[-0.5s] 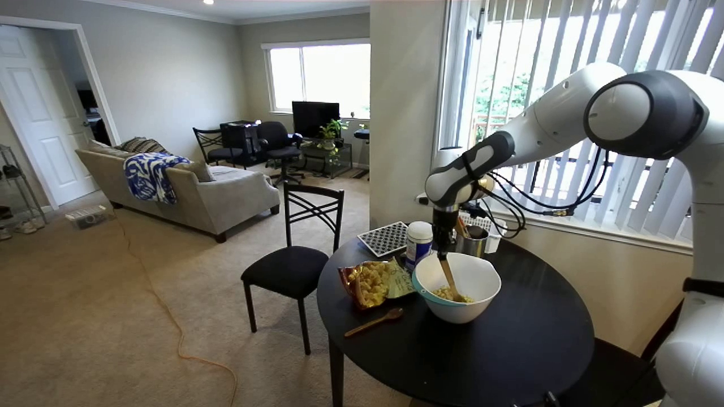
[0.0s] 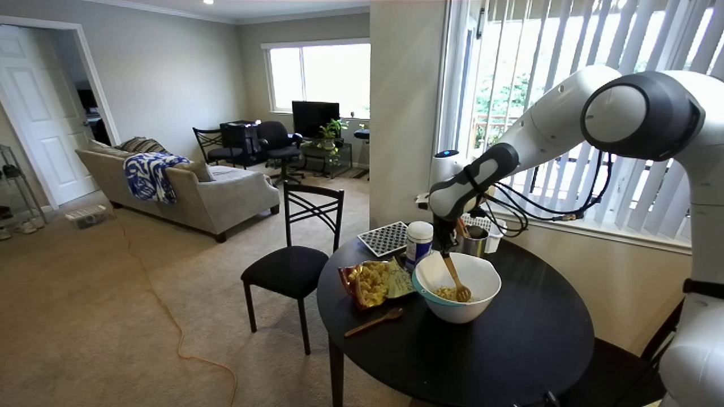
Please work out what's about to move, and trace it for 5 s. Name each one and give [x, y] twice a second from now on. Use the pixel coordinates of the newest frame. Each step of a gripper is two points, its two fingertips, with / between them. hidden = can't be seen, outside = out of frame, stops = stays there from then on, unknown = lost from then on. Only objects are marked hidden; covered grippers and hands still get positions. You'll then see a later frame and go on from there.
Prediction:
slotted wooden spoon: [455, 276] [448, 275] [441, 275] [434, 275] [433, 275] [444, 277] [459, 277] [447, 271] [431, 263] [424, 269] [428, 278]
gripper: [444, 255]/[446, 257] [434, 250]/[435, 253] [432, 253]/[432, 255] [427, 254]/[427, 257] [426, 256]/[425, 258] [438, 258]/[437, 260] [450, 254]/[451, 256] [433, 239]/[433, 241] [419, 238]/[419, 240] [412, 244]/[412, 246] [414, 254]/[414, 256]

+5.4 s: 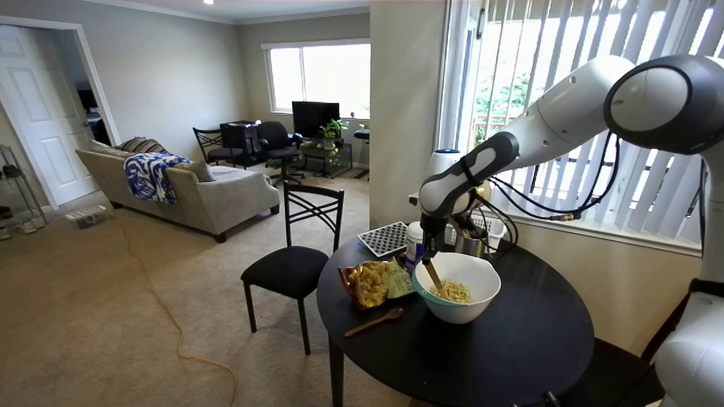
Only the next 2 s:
slotted wooden spoon: [434, 279] [454, 278] [442, 271] [432, 277] [429, 283]
gripper: [425, 261]/[425, 263] [440, 256]/[441, 259] [428, 251]/[429, 253] [425, 250]/[428, 256] [424, 245]/[430, 260]

